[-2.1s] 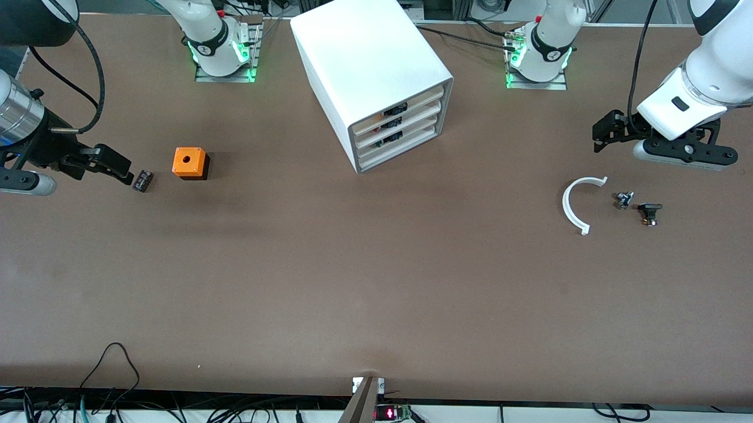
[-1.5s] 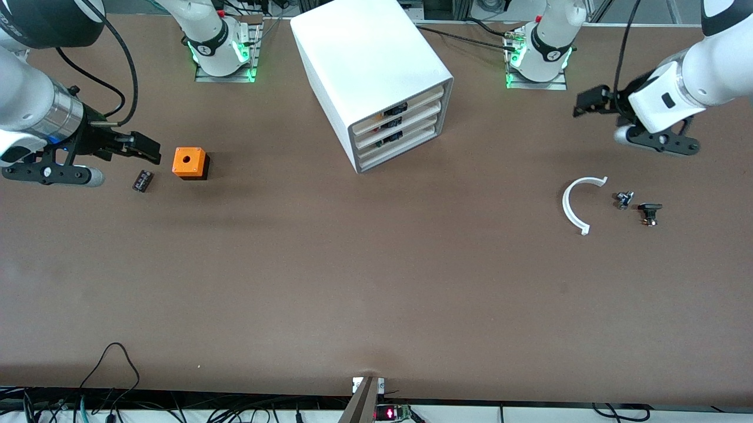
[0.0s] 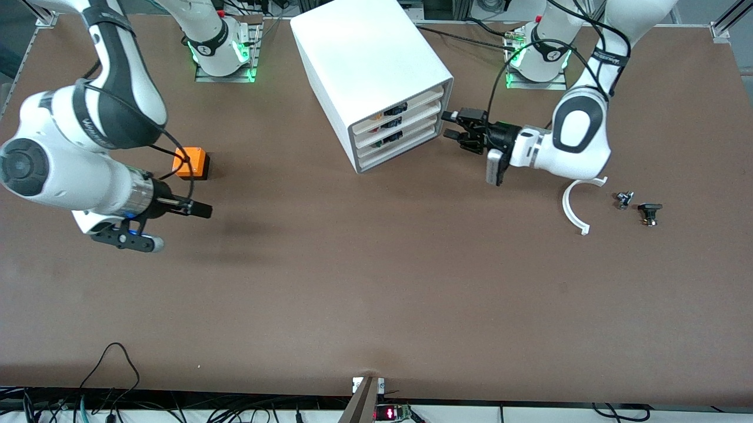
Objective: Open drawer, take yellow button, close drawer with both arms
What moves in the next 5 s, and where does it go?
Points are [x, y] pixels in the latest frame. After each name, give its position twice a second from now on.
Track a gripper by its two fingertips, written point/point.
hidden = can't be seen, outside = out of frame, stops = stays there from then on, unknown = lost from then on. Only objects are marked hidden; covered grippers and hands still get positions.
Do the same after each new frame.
white top drawer: [385, 78] [385, 78] [385, 78] [387, 84] [396, 101] [414, 135] stops
yellow button with black body: [391, 109] [391, 109] [391, 109] [393, 114] [402, 130] [421, 165] [422, 164] [421, 164] [420, 164] [418, 163] [416, 159]
robot's left gripper: [443, 117]/[445, 134] [423, 104]/[424, 114] [415, 99]/[416, 109] [411, 99]/[411, 101] [426, 129]/[426, 131] [443, 158]/[442, 160] [455, 158]/[454, 170] [481, 156]/[487, 170] [498, 156]/[518, 165] [534, 169]/[570, 179] [558, 193]/[599, 202]
robot's right gripper: [171, 205]/[207, 213] [225, 208]/[260, 221] [252, 213]/[284, 231] [269, 219]/[299, 239] [291, 222]/[320, 244] [338, 198]/[366, 222] [384, 160]/[409, 186] [400, 145]/[424, 170] [409, 149]/[431, 174] [417, 157]/[428, 169] [415, 153]/[426, 165]

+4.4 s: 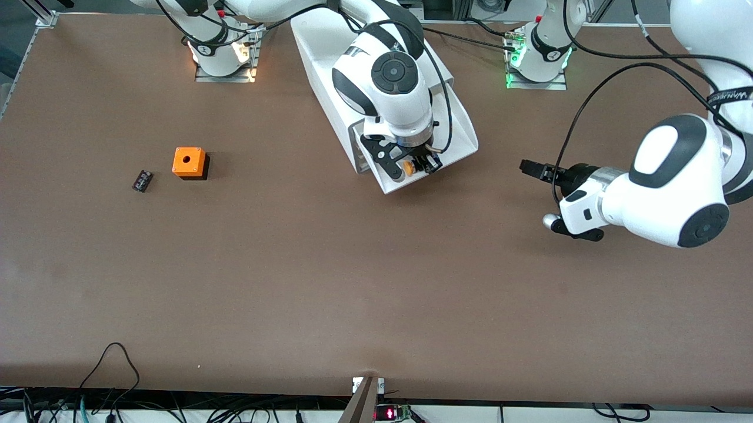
white top drawer: [415, 137] [415, 137] [415, 137] [415, 137] [415, 137] [409, 126] [400, 107] [390, 89] [385, 78] stops
yellow button with black body: [419, 165] [417, 160] [357, 192] [283, 227] [212, 253] [192, 263] [200, 262] [209, 261] stops
robot's left gripper: [522, 164]/[553, 173] [553, 190]/[594, 200] [547, 205]/[587, 209] [475, 215]/[510, 208] [436, 186]/[469, 177] [421, 167]/[454, 160] [409, 140]/[442, 134] [403, 130]/[436, 125] [397, 122]/[429, 118] [402, 130]/[435, 124] [471, 167]/[510, 164]
robot's right gripper: [417, 157]/[428, 169] [418, 154]/[429, 165] [367, 177]/[381, 187] [258, 234]/[274, 240] [174, 258]/[190, 258] [193, 261]/[208, 260] [202, 259]/[216, 258] [194, 261]/[216, 260] [153, 260]/[188, 259] [123, 228]/[163, 229] [92, 198]/[136, 200]

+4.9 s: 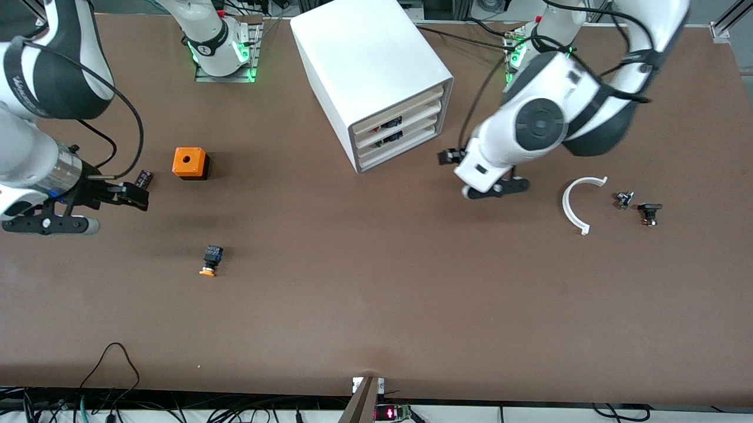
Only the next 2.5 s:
robot's left gripper: [447, 160]/[484, 154] [532, 174]/[572, 179] [594, 167]/[637, 177] [608, 153]/[656, 161] [600, 143]/[647, 152] [599, 143]/[646, 151]
robot's right gripper: [99, 205]/[143, 207] [67, 184]/[113, 188] [54, 165]/[102, 170] [48, 158]/[97, 163] [55, 148]/[102, 153] [61, 134]/[108, 138]

